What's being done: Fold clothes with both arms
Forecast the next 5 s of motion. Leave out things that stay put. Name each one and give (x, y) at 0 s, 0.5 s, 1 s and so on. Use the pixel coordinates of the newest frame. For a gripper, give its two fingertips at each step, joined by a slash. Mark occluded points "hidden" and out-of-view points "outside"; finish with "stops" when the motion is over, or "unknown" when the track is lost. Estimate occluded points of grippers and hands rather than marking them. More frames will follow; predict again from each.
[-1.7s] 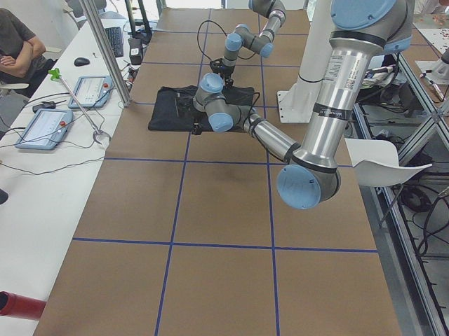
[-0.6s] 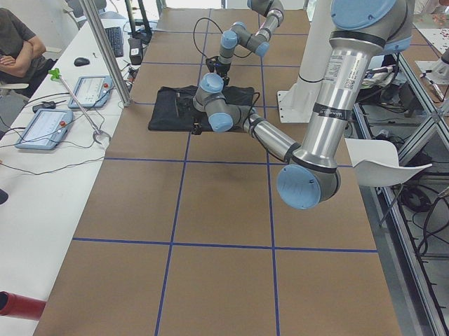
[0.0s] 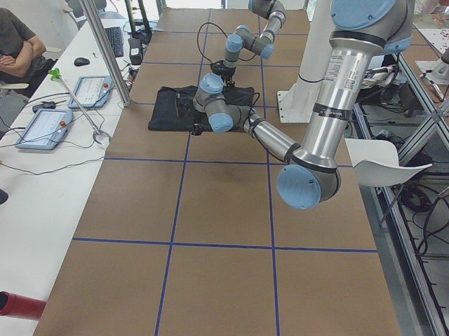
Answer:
robot's right gripper: (228, 91)/(223, 82) (228, 91)/(224, 83) (225, 89)/(221, 81) (223, 86)/(218, 78) (224, 83)/(220, 76) (226, 78)/(222, 70) (217, 79)/(213, 72) (205, 87)/(202, 79) (201, 92)/(198, 84) (202, 91)/(199, 83) (200, 87)/(197, 79)

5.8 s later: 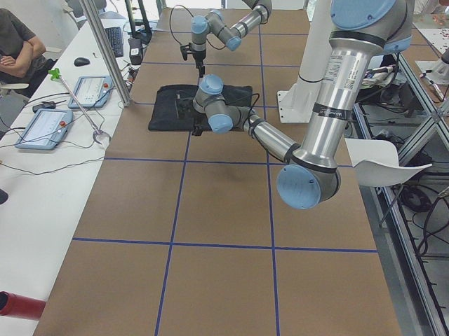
robot's left gripper: (194, 134)/(191, 117) (195, 129)/(192, 112) (196, 123)/(195, 105) (197, 117)/(196, 99) (198, 114)/(197, 96) (198, 111)/(198, 93) (200, 109)/(199, 91) stops
robot's right gripper: (202, 77)/(199, 68) (206, 79)/(202, 69) (211, 84)/(208, 74) (217, 85)/(215, 76) (220, 84)/(217, 74) (218, 82)/(216, 73) (216, 83)/(214, 74) (213, 85)/(211, 76) (213, 85)/(210, 76) (212, 84)/(210, 75) (213, 78)/(212, 70)

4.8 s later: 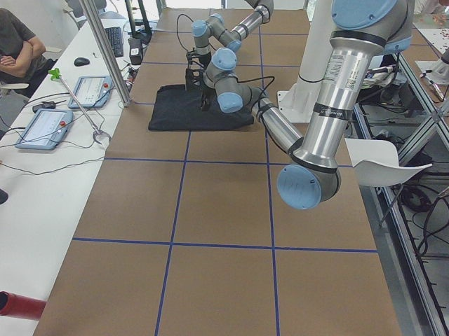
robot's left gripper: (201, 108)/(200, 90) (206, 108)/(205, 89) (219, 103)/(215, 85) (228, 107)/(223, 90) (237, 119)/(232, 103) (248, 124)/(243, 109) (253, 127)/(248, 112) (253, 127)/(249, 115) (252, 122)/(250, 117) (253, 118)/(253, 118) (256, 116)/(256, 116)
robot's right gripper: (211, 81)/(209, 73) (216, 73)/(215, 67) (218, 67)/(221, 62) (222, 72)/(225, 68) (224, 72)/(227, 68) (224, 72)/(227, 68) (224, 71)/(227, 67) (225, 71)/(228, 67) (225, 71)/(228, 67) (225, 71)/(228, 67) (234, 82)/(238, 77)

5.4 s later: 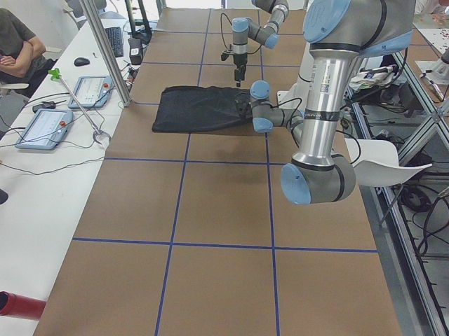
robot's right gripper: (239, 86)/(243, 80) (242, 87)/(246, 81) (249, 91)/(252, 85) (252, 93)/(255, 87) (252, 94)/(255, 87) (252, 94)/(255, 88) (252, 95)/(254, 89) (252, 95)/(254, 90) (252, 94)/(253, 92) (251, 92)/(251, 92) (254, 89)/(254, 89)

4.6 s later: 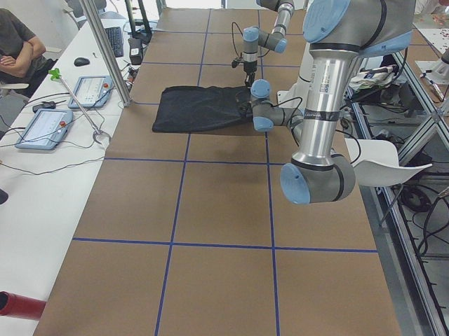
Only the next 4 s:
black garment: (206, 109) (208, 108) (215, 107) (216, 106) (215, 106) (211, 106) (207, 105) (205, 106) (203, 106)
robot's left gripper: (256, 116)/(256, 115) (258, 110)/(258, 110) (265, 106)/(265, 106) (273, 104)/(273, 103) (262, 98)/(262, 97) (234, 91)/(234, 90) (211, 98)/(210, 97) (200, 109)/(200, 109) (194, 109)/(194, 109)
robot's right gripper: (251, 91)/(251, 91) (257, 87)/(257, 87) (267, 82)/(267, 82) (271, 80)/(271, 80) (253, 72)/(254, 72) (232, 69)/(232, 69) (213, 69)/(213, 69) (200, 71)/(200, 71) (194, 74)/(195, 74)

